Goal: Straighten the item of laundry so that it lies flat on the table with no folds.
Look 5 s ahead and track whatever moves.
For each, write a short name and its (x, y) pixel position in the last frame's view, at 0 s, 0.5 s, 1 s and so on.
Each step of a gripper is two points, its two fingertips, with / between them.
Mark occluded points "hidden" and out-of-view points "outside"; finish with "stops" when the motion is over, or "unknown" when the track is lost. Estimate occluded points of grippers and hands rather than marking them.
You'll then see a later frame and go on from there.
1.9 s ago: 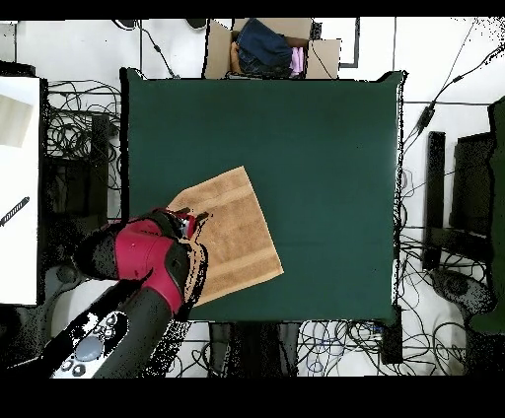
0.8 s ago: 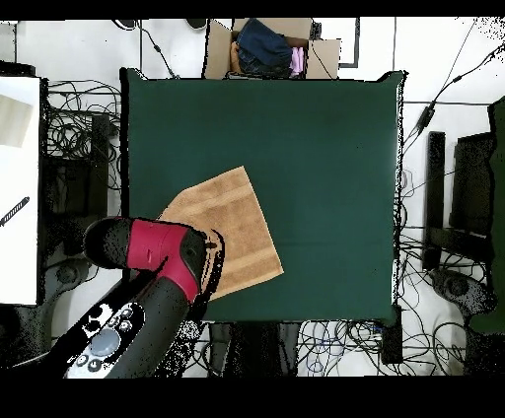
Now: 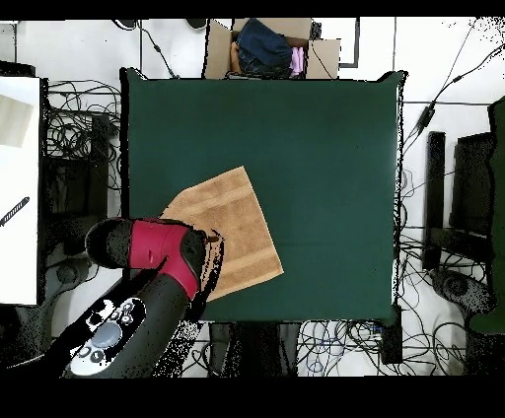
red and black robot gripper: (200, 231)/(218, 238) (200, 225)/(219, 232) (192, 223)/(209, 229) (184, 222)/(202, 228) (181, 223)/(198, 230) (179, 223)/(196, 230) (177, 225)/(194, 232) (169, 229)/(186, 236) (161, 234)/(178, 241) (158, 236)/(176, 243) (153, 239)/(170, 246)

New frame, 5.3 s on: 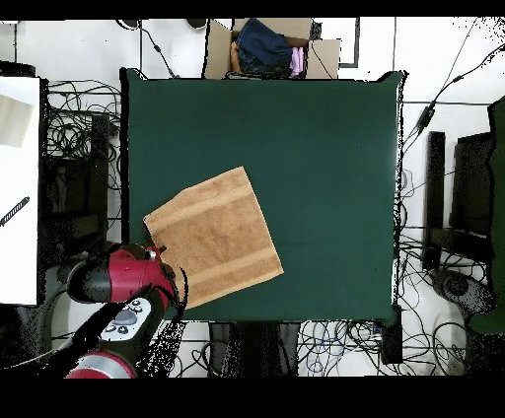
red and black robot gripper: (148, 243)/(166, 248) (155, 242)/(172, 248) (161, 241)/(179, 247) (164, 240)/(182, 246) (166, 238)/(183, 244) (166, 239)/(184, 245) (165, 241)/(183, 247) (162, 241)/(179, 247) (157, 240)/(175, 246) (152, 239)/(170, 245) (153, 237)/(171, 243)

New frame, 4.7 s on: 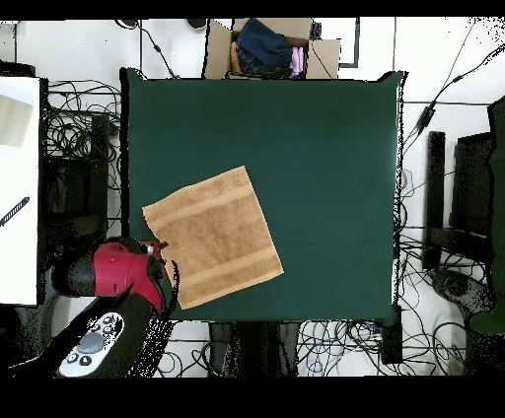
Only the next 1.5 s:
red and black robot gripper: (151, 238)/(168, 244) (155, 236)/(173, 243) (166, 239)/(184, 245) (169, 239)/(187, 245)

